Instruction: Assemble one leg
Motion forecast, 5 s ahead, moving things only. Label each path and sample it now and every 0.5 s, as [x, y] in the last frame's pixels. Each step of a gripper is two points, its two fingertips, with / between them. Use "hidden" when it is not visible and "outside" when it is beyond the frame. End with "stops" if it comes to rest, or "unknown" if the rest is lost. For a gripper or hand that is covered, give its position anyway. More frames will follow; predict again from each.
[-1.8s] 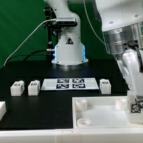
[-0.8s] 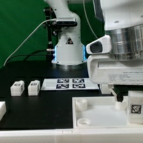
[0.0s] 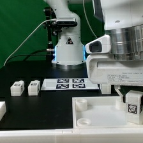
white table leg with markers: [135, 107] [134, 108] [135, 108] [135, 108] [135, 108] [135, 108] [134, 108] [134, 109] [134, 109] [131, 107] [127, 105]
white square tabletop: [107, 115] [107, 115] [107, 115] [107, 115] [107, 115] [107, 115] [106, 115] [107, 115] [107, 115] [104, 114] [100, 113]
gripper: [129, 102]/[142, 104] [132, 102]/[141, 106] [140, 101]/[141, 107] [128, 101]/outside [123, 103]/outside [130, 104]/[142, 106] [128, 105]/[139, 107] [128, 104]/[140, 108] [119, 105]/outside [116, 108]/outside [126, 108]/[127, 107]

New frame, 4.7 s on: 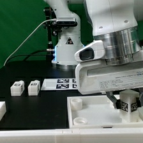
white table leg with markers: [129, 106] [126, 105] [125, 104] [125, 104] [125, 104] [125, 104] [126, 105] [131, 107] [133, 108] stops
white square tabletop: [102, 114] [99, 113] [98, 112] [98, 112] [98, 112] [98, 112] [100, 112] [106, 114] stops
gripper: [123, 108]/[136, 106] [125, 108]/[125, 108] [127, 106]/[127, 105] [115, 107]/[142, 102] [112, 107]/[140, 102] [111, 103]/[140, 98] [119, 101]/[132, 100] [127, 104]/[139, 106] [134, 104]/[137, 109] [135, 103]/[132, 109] [136, 101]/[131, 112]

